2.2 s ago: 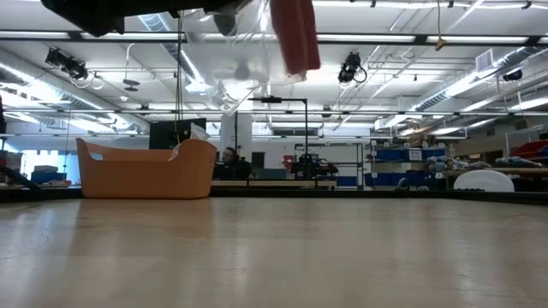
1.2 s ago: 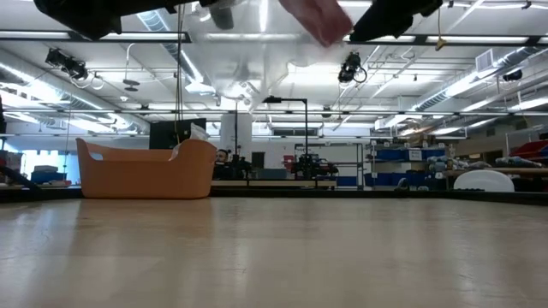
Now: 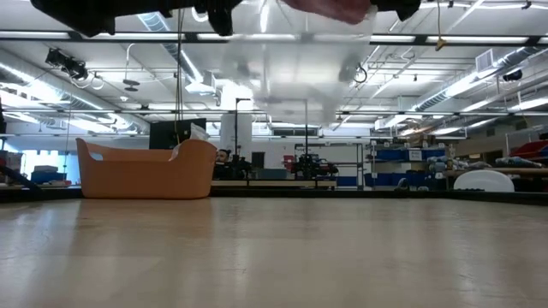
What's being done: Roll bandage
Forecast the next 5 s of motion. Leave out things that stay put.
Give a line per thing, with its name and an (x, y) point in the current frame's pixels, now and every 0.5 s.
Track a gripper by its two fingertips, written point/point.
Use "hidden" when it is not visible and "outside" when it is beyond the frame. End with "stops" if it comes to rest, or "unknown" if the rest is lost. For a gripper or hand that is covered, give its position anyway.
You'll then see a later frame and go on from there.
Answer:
pink bandage roll: (325, 2) (317, 19) (305, 16) (322, 3) hidden hidden hidden (294, 1) (295, 1) (300, 4) (315, 28)
clear plastic zipper bag: (296, 53) (282, 59) (261, 47) (267, 29) (281, 24) (301, 24) (298, 27) (320, 23) (316, 24) (317, 21) (308, 22)
robot's left gripper: outside (283, 3)/(283, 3) outside outside outside outside outside outside outside outside outside
robot's right gripper: (356, 4)/(356, 4) outside (397, 3)/(391, 15) (367, 5)/(363, 19) outside/(333, 2) outside outside outside outside outside outside

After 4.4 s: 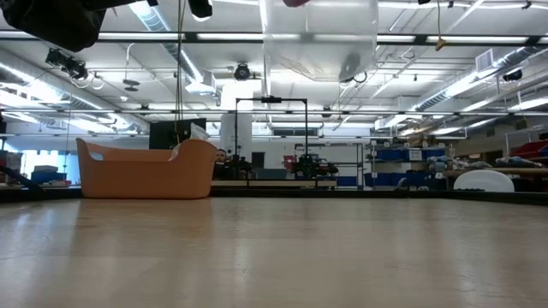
pink bandage roll: (296, 1) (316, 18) (311, 67) (305, 116) (306, 132) stops
clear plastic zipper bag: (319, 22) (308, 15) (307, 52) (305, 89) (309, 102) stops
robot's left gripper: outside outside outside outside (310, 11)/(310, 11) stops
robot's right gripper: outside outside outside outside (331, 4)/(330, 5) (313, 0)/(313, 0) (319, 8)/(319, 8) (322, 1)/(322, 1) (322, 0)/(322, 0) (311, 10)/(311, 10) outside

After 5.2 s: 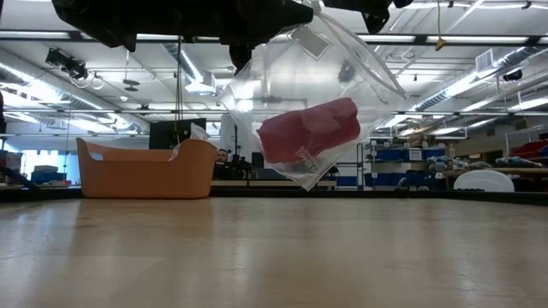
pink bandage roll: (309, 131) (312, 127) (314, 127) (315, 129) (318, 128) (319, 125) (296, 133) (315, 129) (336, 126) (343, 125) (350, 125)
clear plastic zipper bag: (312, 100) (314, 96) (316, 96) (318, 97) (318, 97) (319, 97) (304, 102) (319, 99) (335, 95) (343, 96) (351, 96)
robot's left gripper: (312, 13)/(312, 13) (315, 6)/(315, 6) (315, 7)/(315, 7) (316, 11)/(316, 10) (316, 12)/(316, 12) (316, 10)/(316, 10) (316, 14)/(316, 14) (315, 14)/(316, 10) (331, 19)/(332, 15) (335, 12)/(336, 8) (332, 22)/(332, 21)
robot's right gripper: (325, 1)/(325, 1) (320, 0)/(320, 0) outside (319, 2)/(319, 2) outside/(325, 4) (339, 11)/(333, 29) (326, 24)/(325, 25) (339, 34)/(339, 34) (345, 22)/(345, 22) (349, 26)/(349, 26) (351, 24)/(351, 24)

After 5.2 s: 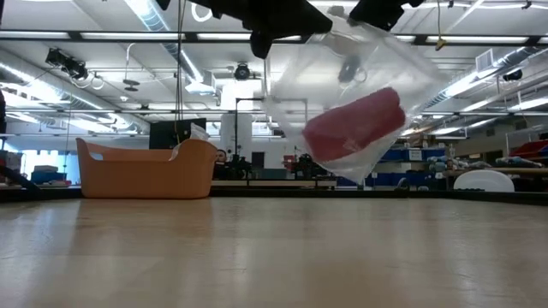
pink bandage roll: (354, 125) (348, 120) (340, 124) (346, 124) (342, 124) (337, 124) (331, 123) (310, 114) (312, 108) (320, 122) (319, 160)
clear plastic zipper bag: (355, 97) (355, 88) (350, 90) (345, 89) (341, 90) (336, 92) (331, 94) (315, 84) (317, 80) (324, 90) (317, 135)
robot's left gripper: (331, 26)/(331, 26) (333, 15)/(333, 15) (332, 18)/(332, 18) (333, 16)/(333, 16) (333, 16)/(333, 16) (330, 23)/(330, 23) (331, 22)/(331, 22) (336, 9)/(336, 8) (338, 1)/(338, 1) (319, 9)/(319, 9) (296, 80)/(296, 80)
robot's right gripper: (352, 19)/(350, 22) outside/(351, 5) outside (341, 12)/(341, 12) (349, 1)/(348, 5) (346, 5)/(344, 14) (342, 11)/(340, 18) (341, 18)/(341, 18) (351, 14)/(350, 17) (365, 1)/(364, 3) (342, 31)/(342, 31)

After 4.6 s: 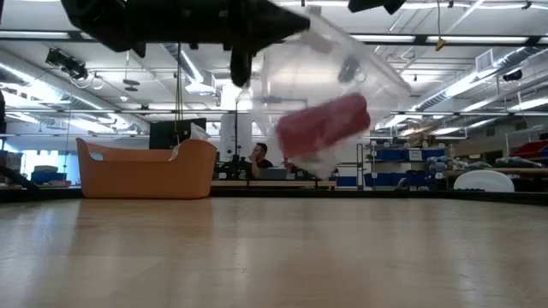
pink bandage roll: (323, 126) (318, 172) (314, 176) (278, 174) (265, 180) (260, 186) (257, 191) (254, 197) (253, 198) (253, 198) (259, 198)
clear plastic zipper bag: (325, 92) (314, 151) (309, 159) (284, 161) (272, 161) (270, 168) (271, 179) (272, 189) stops
robot's left gripper: (310, 19)/(310, 19) (291, 99)/(291, 99) (281, 123)/(281, 123) (281, 122)/(281, 122) (284, 115)/(284, 115) (284, 119)/(284, 119) (273, 177)/(273, 177) (278, 181)/(281, 179) (288, 178)/(288, 178) (290, 198)/(290, 198) (297, 211)/(297, 211)
robot's right gripper: (353, 7)/(353, 8) (338, 43)/(338, 43) (298, 99)/(298, 99) (284, 120)/(284, 120) (290, 115)/(290, 115) (307, 89)/(307, 90) (311, 134)/(311, 134) (322, 145)/(322, 145) (322, 155)/(322, 155) (309, 197)/(309, 197) (306, 202)/(306, 202)

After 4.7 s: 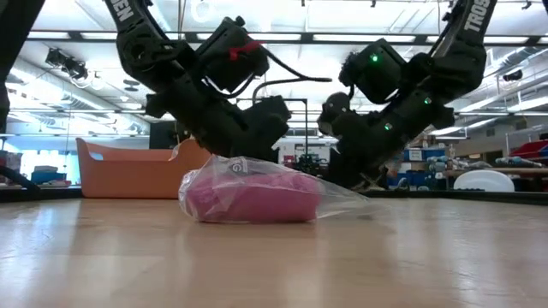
pink bandage roll: (253, 198) (262, 198) (271, 198) (272, 199) (278, 200) (268, 199) (253, 198) (257, 199) (306, 200) (315, 199) (323, 198)
clear plastic zipper bag: (271, 192) (276, 192) (281, 192) (282, 192) (282, 193) (279, 193) (274, 193) (277, 192) (297, 192) (300, 193) (304, 193)
robot's left gripper: (295, 208)/(295, 208) (296, 213)/(296, 213) (296, 214)/(296, 214) (295, 214)/(295, 214) (293, 216)/(293, 216) (296, 216)/(296, 216) (298, 213)/(298, 213) (301, 201)/(301, 200) (281, 136)/(281, 136) (258, 145)/(260, 134) (252, 162)/(258, 146)
robot's right gripper: (307, 200)/(307, 200) (306, 199)/(306, 199) (301, 205)/(301, 205) (302, 207)/(302, 207) (300, 206)/(300, 206) (311, 203)/(311, 204) (336, 193)/(341, 204) (322, 212)/(325, 216) (326, 187)/(326, 187) (331, 134)/(331, 134) (338, 201)/(342, 209)

